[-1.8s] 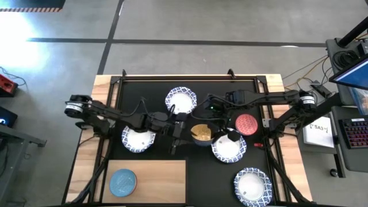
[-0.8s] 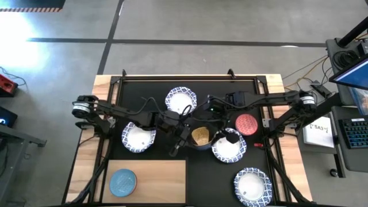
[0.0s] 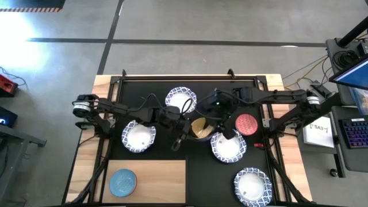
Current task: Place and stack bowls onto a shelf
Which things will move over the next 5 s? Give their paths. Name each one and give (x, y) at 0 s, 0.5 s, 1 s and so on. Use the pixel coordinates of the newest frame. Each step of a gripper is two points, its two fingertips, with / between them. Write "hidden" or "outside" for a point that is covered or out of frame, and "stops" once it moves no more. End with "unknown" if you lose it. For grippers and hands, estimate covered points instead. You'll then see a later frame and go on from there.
yellow patterned bowl: (202, 129) (192, 123) (174, 126) (152, 140) (134, 160) (122, 173) (121, 177) (121, 181) stops
left gripper: (194, 140)/(196, 137) (186, 133)/(188, 131) (170, 136)/(172, 133) (149, 150)/(151, 148) (131, 170)/(134, 168) (121, 184)/(124, 182) (121, 188)/(123, 186) (119, 192)/(124, 189) (118, 193)/(127, 187) (131, 183)/(142, 174) (158, 162)/(167, 149)
right gripper: (216, 135)/(204, 128) (221, 127)/(208, 122) (225, 125)/(212, 120) (227, 126)/(214, 121) (226, 126)/(214, 122) (226, 126)/(213, 122) (225, 126)/(213, 122) (225, 126)/(213, 122) (228, 126)/(216, 122) (235, 124)/(223, 122) (243, 124)/(230, 124)

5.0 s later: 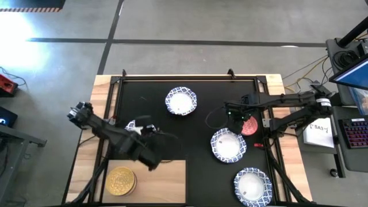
red patterned bowl: (246, 125) (246, 125) (246, 125) (246, 125) (246, 125) (247, 125) (247, 122) (239, 119) (224, 122) (211, 132) (206, 141)
left gripper: (158, 162)/(167, 149) (169, 146)/(174, 134) (177, 134)/(180, 123) (178, 139)/(182, 131) (176, 143)/(180, 137) (175, 144)/(179, 139) (176, 144)/(180, 139) (179, 143)/(182, 139) (180, 143)/(185, 137) (183, 146)/(189, 140) (186, 147)/(192, 140)
right gripper: (243, 124)/(230, 124) (244, 122)/(232, 122) (245, 121)/(233, 122) (244, 122)/(233, 123) (241, 123)/(233, 125) (240, 125)/(236, 126) (240, 123)/(236, 125) (236, 124)/(233, 126) (226, 127)/(227, 130) (217, 135)/(220, 138) (214, 142)/(217, 146)

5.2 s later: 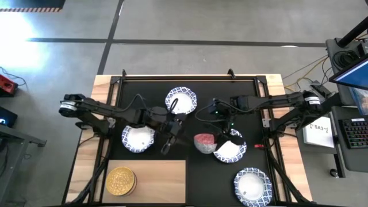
red patterned bowl: (205, 143) (203, 144) (200, 145) (199, 146) (199, 146) (198, 146) (197, 146) (196, 145) (196, 143) (197, 138) (197, 136)
left gripper: (187, 147)/(193, 138) (188, 148)/(194, 138) (188, 150)/(194, 140) (188, 152)/(193, 144) (188, 152)/(192, 146) (188, 152)/(191, 147) (187, 153)/(190, 147) (186, 153)/(189, 148) (186, 151)/(189, 147) (187, 148)/(190, 144) (187, 146)/(190, 142)
right gripper: (214, 144)/(217, 148) (213, 145)/(215, 149) (211, 145)/(213, 150) (210, 146)/(213, 150) (210, 145)/(212, 149) (209, 144)/(212, 148) (208, 143)/(211, 147) (207, 142)/(211, 146) (205, 140)/(210, 142) (203, 135)/(211, 137) (201, 130)/(212, 134)

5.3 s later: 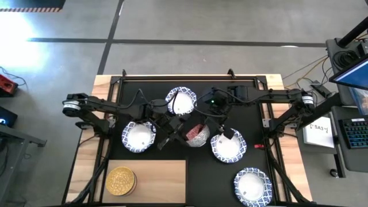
red patterned bowl: (197, 135) (197, 135) (198, 134) (198, 136) (194, 132) (179, 120) (155, 122) (139, 135) (128, 153) (119, 168) (118, 173)
left gripper: (187, 144)/(190, 140) (187, 144)/(190, 140) (187, 144)/(190, 140) (187, 145)/(189, 141) (185, 141)/(187, 138) (174, 129)/(176, 126) (153, 133)/(156, 130) (139, 146)/(141, 143) (129, 164)/(132, 162) (121, 180)/(124, 178) (121, 184)/(123, 182)
right gripper: (201, 128)/(212, 132) (200, 127)/(213, 133) (199, 126)/(213, 134) (199, 125)/(213, 136) (202, 119)/(216, 129) (206, 112)/(220, 120) stops

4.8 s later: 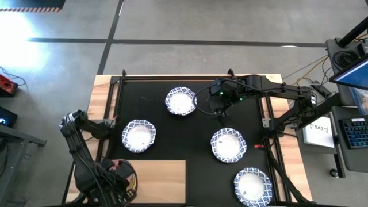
red patterned bowl: (117, 172) (119, 176) (119, 177) (121, 179) stops
left gripper: (120, 183)/(122, 181) (122, 187)/(125, 184) (123, 188)/(126, 186) (124, 190)/(127, 187) (125, 191)/(128, 188) stops

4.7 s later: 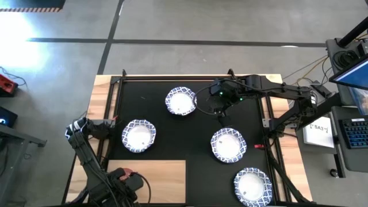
left gripper: (126, 192)/(129, 189) (125, 193)/(130, 188) (124, 194)/(131, 186) (122, 194)/(131, 185) (120, 193)/(130, 184) (127, 192)/(137, 182) (143, 180)/(153, 168) (146, 168)/(155, 155) (145, 157)/(153, 144) (145, 152)/(150, 143) (146, 148)/(148, 143)

